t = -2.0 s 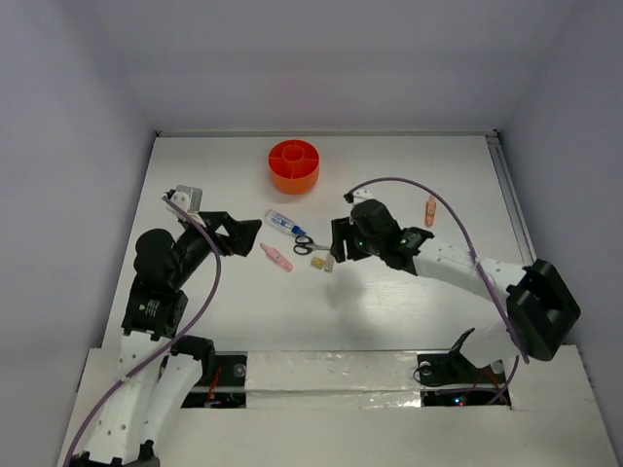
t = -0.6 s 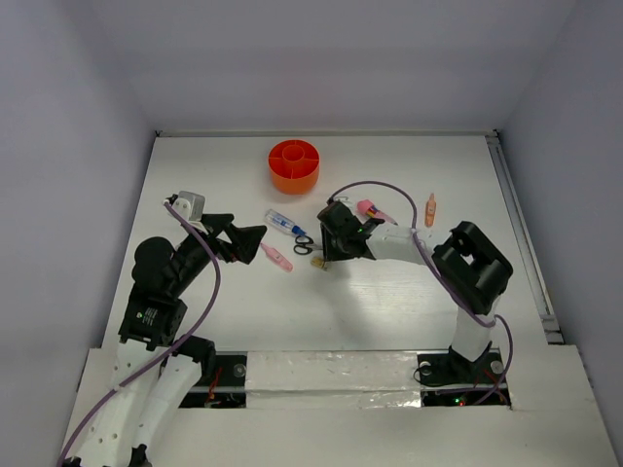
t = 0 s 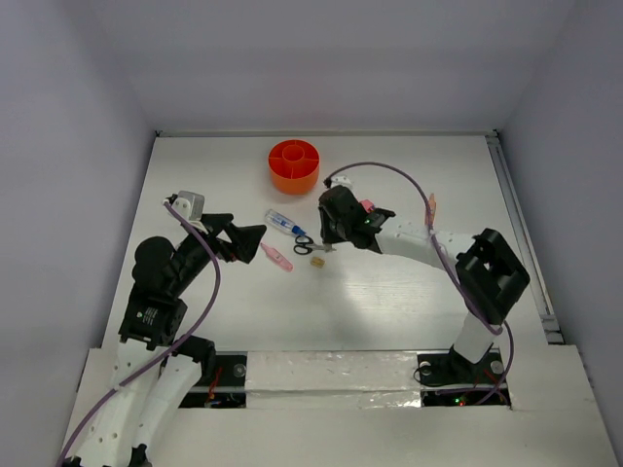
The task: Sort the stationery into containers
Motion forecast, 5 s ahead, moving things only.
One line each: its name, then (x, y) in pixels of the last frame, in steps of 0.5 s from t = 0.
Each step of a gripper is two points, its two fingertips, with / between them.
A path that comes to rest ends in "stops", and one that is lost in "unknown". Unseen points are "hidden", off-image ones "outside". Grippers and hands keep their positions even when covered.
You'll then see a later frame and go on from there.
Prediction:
grey-white eraser: (328, 245) (303, 165) hidden hidden hidden (311, 168) (311, 168) (311, 168) (311, 168) (311, 168) hidden
robot's right gripper: (325, 231)/(331, 230) (303, 150)/(309, 150) (310, 143)/(316, 144) (309, 147)/(318, 149) (312, 158)/(319, 158) (315, 245)/(329, 235) (311, 268)/(322, 256) (314, 244)/(318, 241) (310, 144)/(315, 143) (307, 154)/(312, 154) (305, 154)/(318, 154)

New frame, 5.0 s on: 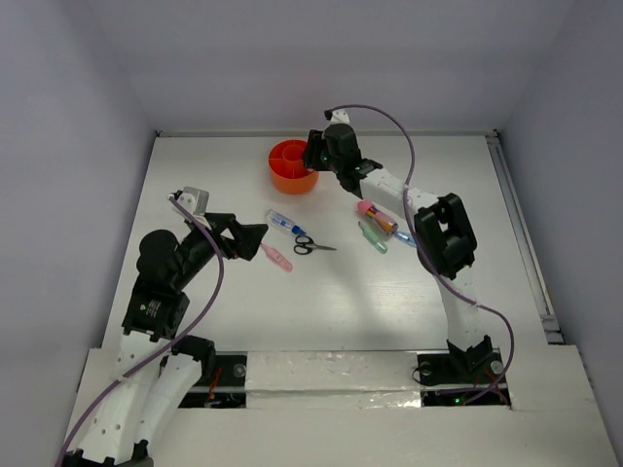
clear tube with pink cap: (378, 217) (378, 217) (378, 217) (376, 204) (373, 191) (342, 149) (321, 141) (301, 133) (296, 138) (294, 152) (293, 155)
robot's right gripper: (304, 154)/(317, 154) (358, 174)/(380, 170) (362, 210)/(383, 194) (364, 213)/(375, 204) (363, 196)/(374, 187) (335, 122)/(350, 120) (299, 118)/(312, 117) (292, 109)/(305, 108) (288, 120)/(301, 116) (276, 126)/(298, 118) (300, 154)/(301, 153)

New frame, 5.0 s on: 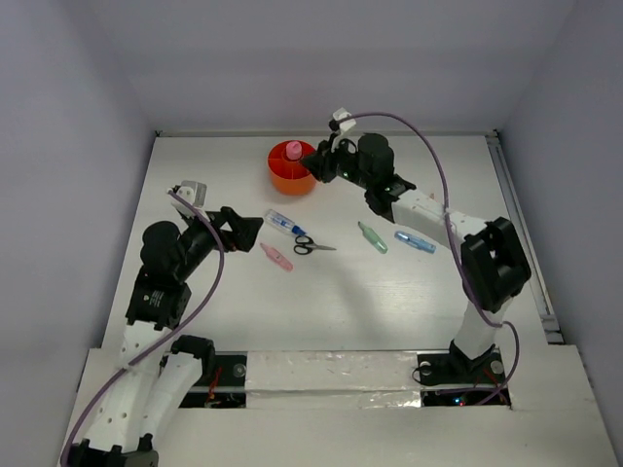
clear glue bottle with blue cap: (285, 223) (285, 223) (285, 223) (286, 217) (287, 179) stops
robot's left gripper: (231, 213)/(262, 219) (240, 218)/(267, 218) (243, 224)/(266, 220) (241, 223)/(263, 218) (242, 219)/(263, 213) (240, 220)/(262, 215) stops
robot's right gripper: (300, 160)/(303, 158) (297, 225)/(309, 214) (291, 234)/(301, 226) (293, 229)/(298, 225) (293, 186)/(298, 182) (299, 184)/(304, 181) (298, 181)/(304, 178) (297, 181)/(303, 177) (295, 178)/(303, 173) (295, 179)/(310, 172) (310, 156)/(335, 152)

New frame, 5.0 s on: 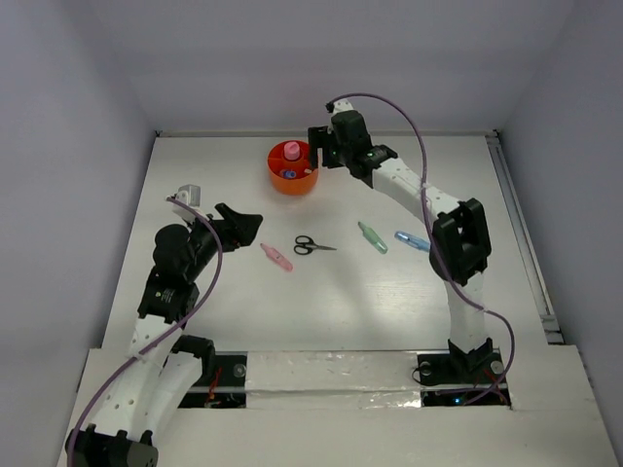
clear glue bottle with blue cap: (288, 175) (293, 174) (298, 173) (299, 173) (299, 173) (299, 173) (300, 173) (304, 169) (311, 164) stops
robot's left gripper: (237, 220)/(259, 216) (238, 220)/(261, 217) (239, 221)/(262, 217) (239, 220)/(262, 217) (238, 219)/(260, 216) (243, 219)/(264, 215) (246, 214)/(266, 209) (248, 215)/(268, 209) (243, 211)/(264, 206) (210, 204)/(240, 204) (212, 209)/(242, 210)
robot's right gripper: (310, 156)/(335, 152) (308, 164)/(331, 162) (324, 138)/(348, 137) (319, 167)/(345, 163) (308, 169)/(327, 169) (308, 153)/(325, 154) (314, 154)/(330, 154) (317, 133)/(340, 132) (327, 159)/(329, 157) (308, 241)/(317, 230) (300, 238)/(306, 230)

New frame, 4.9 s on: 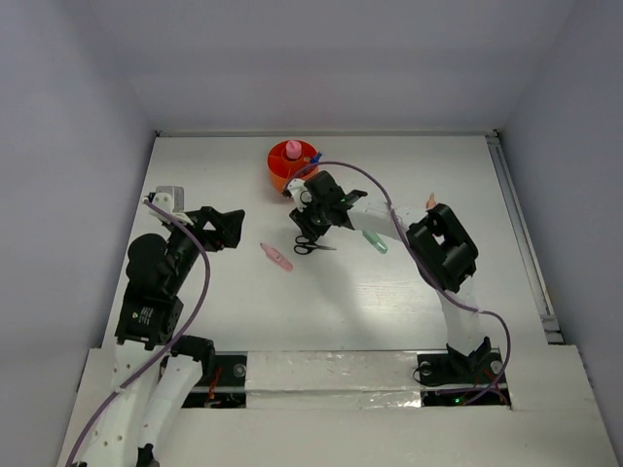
clear glue bottle with blue cap: (311, 164) (311, 164) (311, 164) hidden hidden hidden hidden (311, 164) hidden (311, 150) (307, 148)
black-handled scissors: (312, 246) (303, 249) (300, 234) (278, 174) (274, 155) (276, 143) (279, 151) (285, 164) (294, 161) (303, 163) (311, 164)
robot's right gripper: (304, 236)/(310, 228) (296, 236)/(297, 235) (305, 230)/(305, 230) (286, 153)/(286, 153) (283, 138)/(283, 138) (284, 126)/(284, 126) (285, 135)/(285, 135) (289, 147)/(289, 147) (304, 149)/(304, 149) (320, 151)/(320, 151) (327, 153)/(331, 151)

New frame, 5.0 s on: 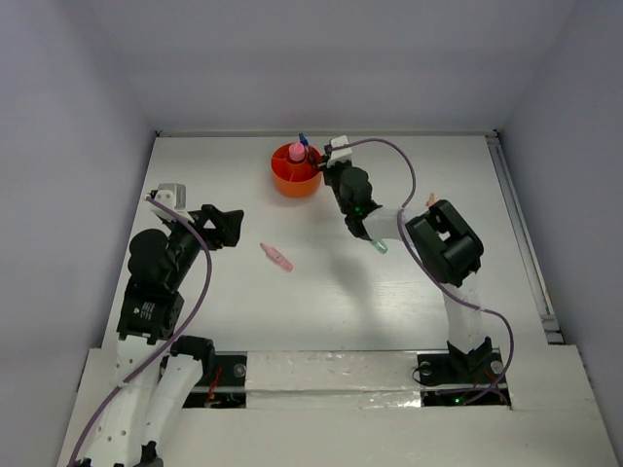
black-handled scissors: (311, 164) (304, 175) (301, 179) stops
pink highlighter: (276, 257) (276, 257) (276, 257) (276, 257) (277, 255) (280, 252) (288, 250) (292, 248) (291, 249) (294, 242) (299, 232)
robot's left gripper: (211, 210)/(241, 210) (211, 210)/(241, 210) (215, 210)/(241, 211) (225, 211)/(236, 211) (227, 225)/(239, 221) (235, 238)/(248, 232) (264, 235)/(275, 230) (266, 231)/(274, 228) (278, 231)/(280, 230) (286, 224)/(288, 224) (260, 214)/(280, 214)
robot's right gripper: (327, 153)/(331, 151) (324, 153)/(333, 150) (346, 183)/(346, 183) (289, 272)/(303, 257) (284, 269)/(295, 258) (290, 263)/(294, 259) (296, 253)/(301, 249) (299, 256)/(304, 252) (297, 259)/(302, 255) (304, 256)/(309, 252) (313, 236)/(318, 233)

